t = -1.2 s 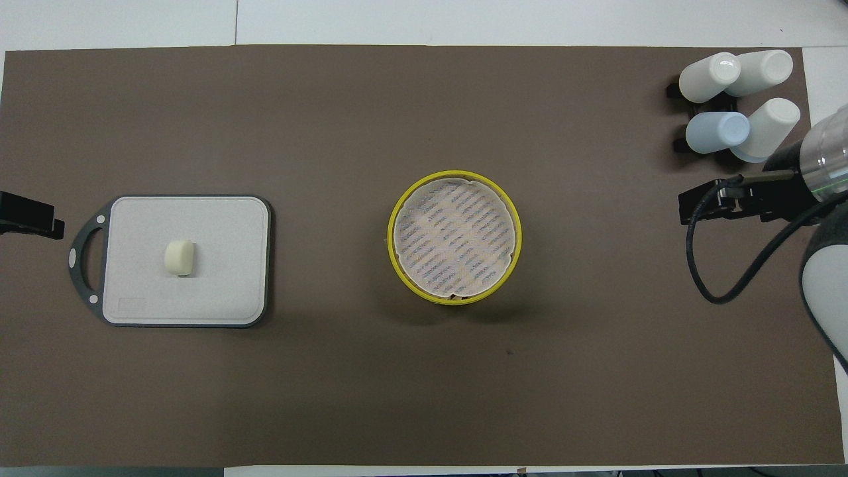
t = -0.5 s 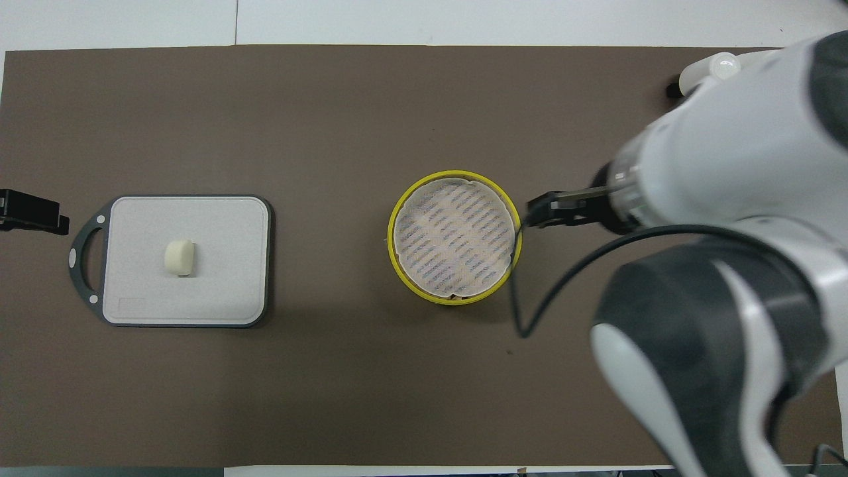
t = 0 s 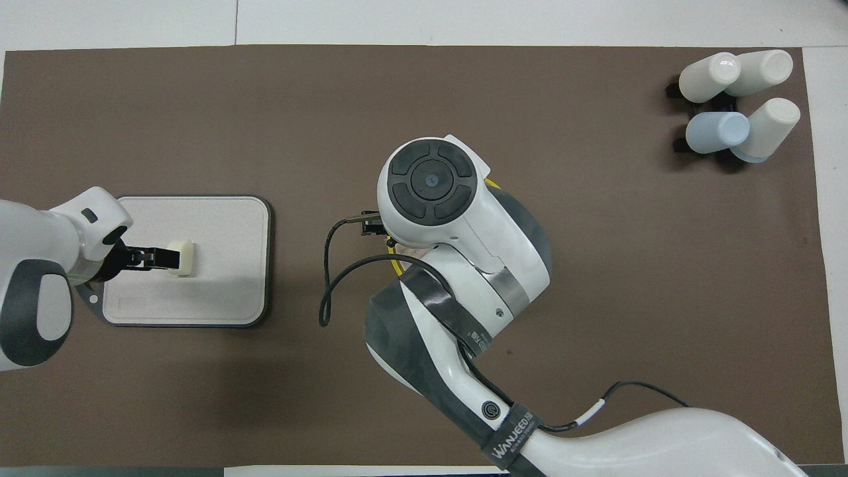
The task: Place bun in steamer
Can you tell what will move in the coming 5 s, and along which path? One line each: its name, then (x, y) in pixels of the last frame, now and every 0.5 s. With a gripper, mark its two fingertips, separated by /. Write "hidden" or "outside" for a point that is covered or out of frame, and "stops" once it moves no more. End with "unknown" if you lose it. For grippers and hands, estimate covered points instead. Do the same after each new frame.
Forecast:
small white bun: (180, 257) (180, 257) (178, 250) (174, 218) (271, 193) (412, 205) hidden (433, 237) hidden hidden hidden
yellow-rimmed woven steamer lid: (454, 236) (454, 236) (455, 236) (510, 219) (654, 188) (746, 184) (751, 186) (669, 180) (516, 210) (466, 228) (454, 237)
robot's left gripper: (169, 261)/(116, 262) (196, 265)/(149, 264) (194, 268)/(177, 267) (167, 231)/(147, 232) (259, 186)/(238, 191) (435, 238)/(417, 242) (445, 239)/(418, 245) (389, 229)/(336, 241) (133, 223)/(68, 231) (85, 229)/(18, 233) (57, 231)/outside
robot's right gripper: (440, 224)/(384, 228) (423, 242)/(371, 243) (416, 249)/(377, 250) (408, 245)/(403, 245) (612, 211)/(607, 213) (708, 216)/(703, 219) (716, 220)/(711, 223) (607, 205)/(602, 207) (411, 236)/(406, 236) (400, 238)/(395, 238) (389, 247)/(384, 248)

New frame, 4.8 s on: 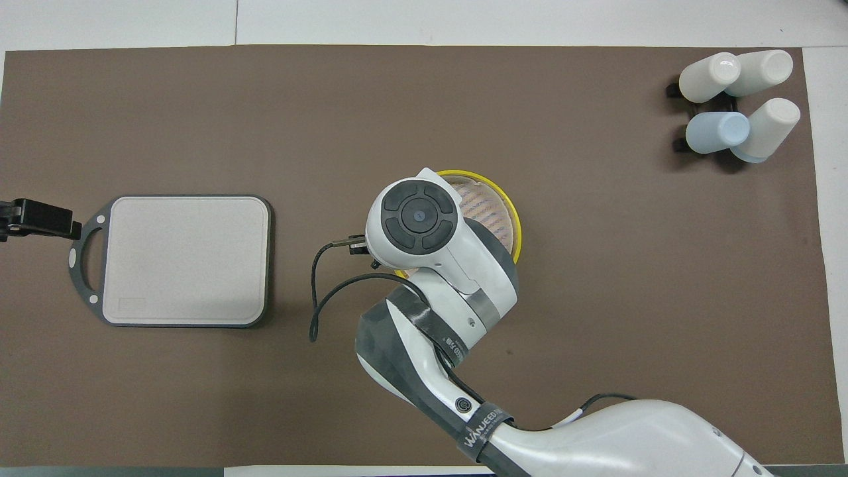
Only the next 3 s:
robot's left gripper: (71, 231)/(1, 234) (48, 230)/outside (57, 229)/outside stops
robot's right gripper: (389, 247)/(385, 247) (393, 251)/(383, 252) (441, 223)/(389, 225) (670, 200)/(605, 202) (709, 214)/(640, 214) (753, 208)/(684, 214) (764, 212)/(693, 222)

